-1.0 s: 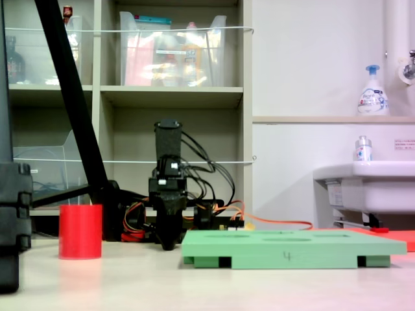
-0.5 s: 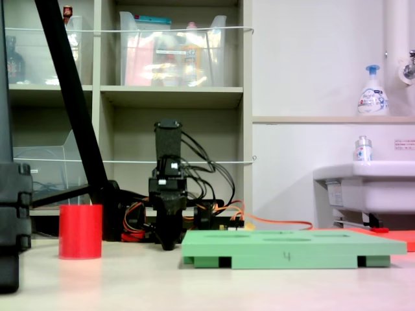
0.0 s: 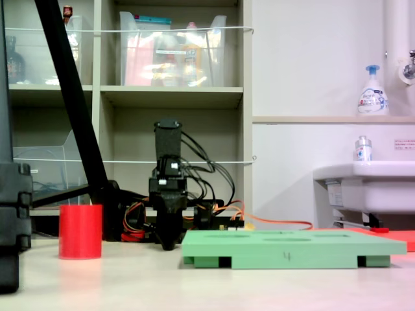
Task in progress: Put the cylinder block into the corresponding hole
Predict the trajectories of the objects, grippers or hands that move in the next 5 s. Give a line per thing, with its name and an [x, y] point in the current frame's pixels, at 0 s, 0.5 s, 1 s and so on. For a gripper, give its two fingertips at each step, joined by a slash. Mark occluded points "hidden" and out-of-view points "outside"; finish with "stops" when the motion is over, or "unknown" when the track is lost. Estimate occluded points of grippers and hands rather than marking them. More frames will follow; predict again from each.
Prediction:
red cylinder block: [80, 231] [80, 231] [80, 231] [80, 231] [80, 231] [73, 234] [73, 234] [73, 234] [66, 233] [65, 217] [107, 195]
black robot gripper: [168, 247]/[168, 249] [148, 204]/[150, 208] [106, 190]/[108, 194] [93, 222]/[90, 224] [102, 227]/[79, 224] [105, 235]/[78, 230] [103, 229]/[77, 226] [86, 215]/[61, 217] [76, 220]/[52, 221] [80, 204]/[51, 207] [124, 184]/[88, 186]

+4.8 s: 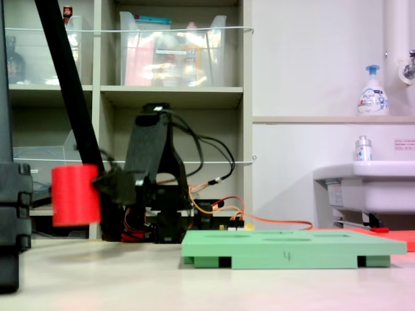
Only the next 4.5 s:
red cylinder block: [76, 195] [153, 195] [230, 195] [281, 207] [285, 211] [290, 222] [287, 227] [285, 233] stops
black robot gripper: [92, 183]/[57, 187] [173, 185]/[134, 185] [253, 187]/[211, 184] [307, 200]/[262, 194] [311, 203]/[265, 196] [317, 217]/[270, 211] [301, 175]/[265, 173] [284, 133]/[259, 135] [183, 168]/[195, 188] [167, 243]/[167, 246]

